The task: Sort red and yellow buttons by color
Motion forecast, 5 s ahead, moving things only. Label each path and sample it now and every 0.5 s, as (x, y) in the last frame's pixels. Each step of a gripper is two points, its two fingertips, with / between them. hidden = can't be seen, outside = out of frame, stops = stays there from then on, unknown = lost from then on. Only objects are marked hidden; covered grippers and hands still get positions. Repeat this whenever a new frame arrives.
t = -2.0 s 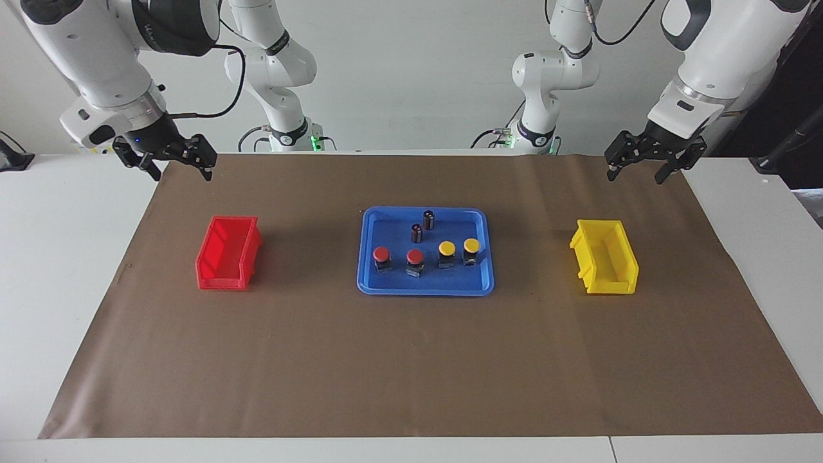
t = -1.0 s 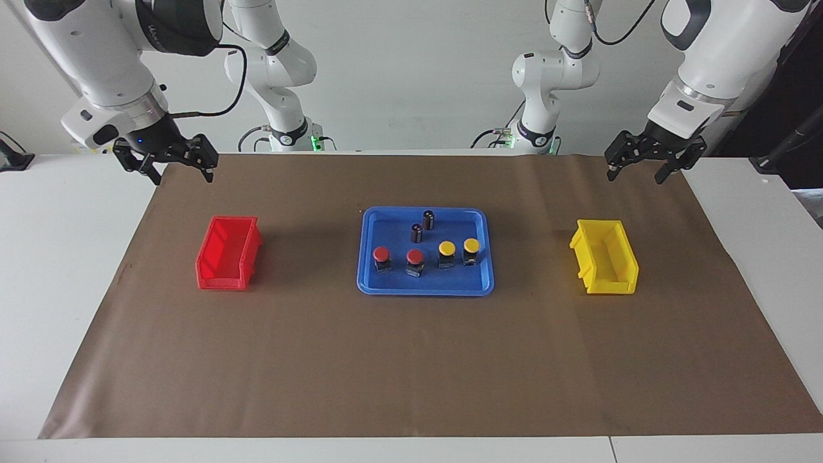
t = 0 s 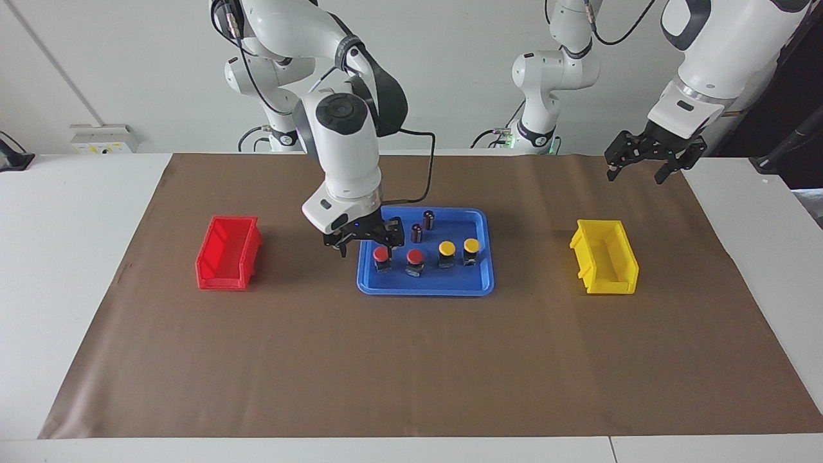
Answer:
red button: (382, 258) (382, 258) (382, 258) (382, 258) (382, 259) (357, 256) (260, 235) (215, 236) (228, 240) (234, 244) (234, 244)
yellow button: (471, 251) (471, 251) (471, 251) (471, 251) (471, 251) (471, 251) (471, 251) (471, 251) (471, 251) (472, 251) (532, 230)
robot's left gripper: (613, 178)/(658, 180) (613, 178)/(658, 180) (613, 178)/(658, 180) (613, 177)/(658, 180) (616, 179)/(660, 180) (557, 206)/(597, 206) (489, 233)/(522, 231) (467, 249)/(493, 247) (461, 246)/(487, 244) (466, 248)/(481, 247) (521, 223)/(538, 222)
robot's right gripper: (346, 255)/(388, 255) (361, 268)/(398, 269) (366, 261)/(397, 261) (367, 259)/(391, 260) (370, 256)/(392, 257) (364, 254)/(380, 254) (229, 222)/(247, 218) (205, 231)/(222, 228) (219, 237)/(235, 234) (220, 238)/(238, 235) (193, 225)/(233, 216)

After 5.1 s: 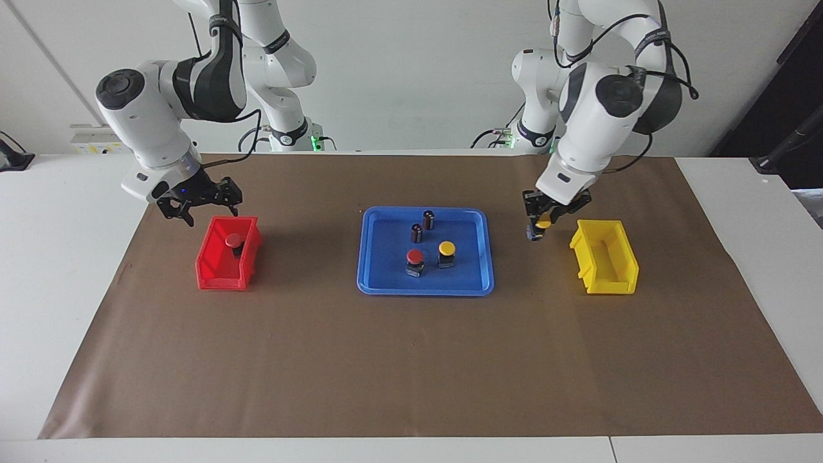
red button: (414, 262) (414, 262) (414, 262) (414, 262) (414, 262) (414, 262) (369, 254) (257, 243) (203, 246) (215, 255) (223, 259)
yellow button: (539, 228) (608, 224) (605, 232) (600, 238) stops
yellow button: (446, 253) (446, 253) (446, 253) (446, 253) (446, 253) (446, 253) (446, 253) (446, 253) (447, 253) (447, 253) (473, 255)
robot's left gripper: (537, 222)/(553, 221) (608, 216)/(624, 216) (603, 230)/(618, 230) (597, 237)/(611, 236) (601, 237)/(622, 236) (612, 211)/(651, 212) (552, 219)/(591, 219) (464, 239)/(499, 234) (439, 251)/(473, 245) (440, 254)/(461, 250) (461, 255)/(476, 251)
robot's right gripper: (194, 223)/(235, 214) (326, 228)/(368, 225) (390, 270)/(428, 270) (400, 269)/(434, 269) (402, 267)/(429, 266) (405, 264)/(426, 263) (390, 258)/(406, 258) (234, 235)/(252, 232) (193, 248)/(211, 244) (206, 255)/(223, 252) (212, 261)/(229, 258)

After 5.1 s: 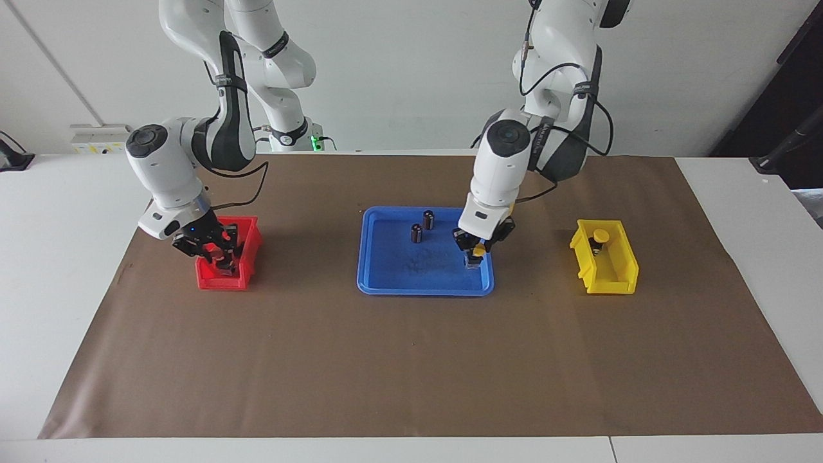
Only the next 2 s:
yellow button: (476, 255) (597, 251) (620, 259) (616, 264) (611, 267)
robot's left gripper: (471, 255)/(486, 251) (597, 247)/(614, 245) (622, 256)/(638, 256) (615, 262)/(631, 262) (609, 263)/(630, 263)
robot's right gripper: (212, 262)/(229, 259) (191, 256)/(230, 248) (150, 203)/(197, 196) (137, 183)/(185, 179) (130, 181)/(178, 181)

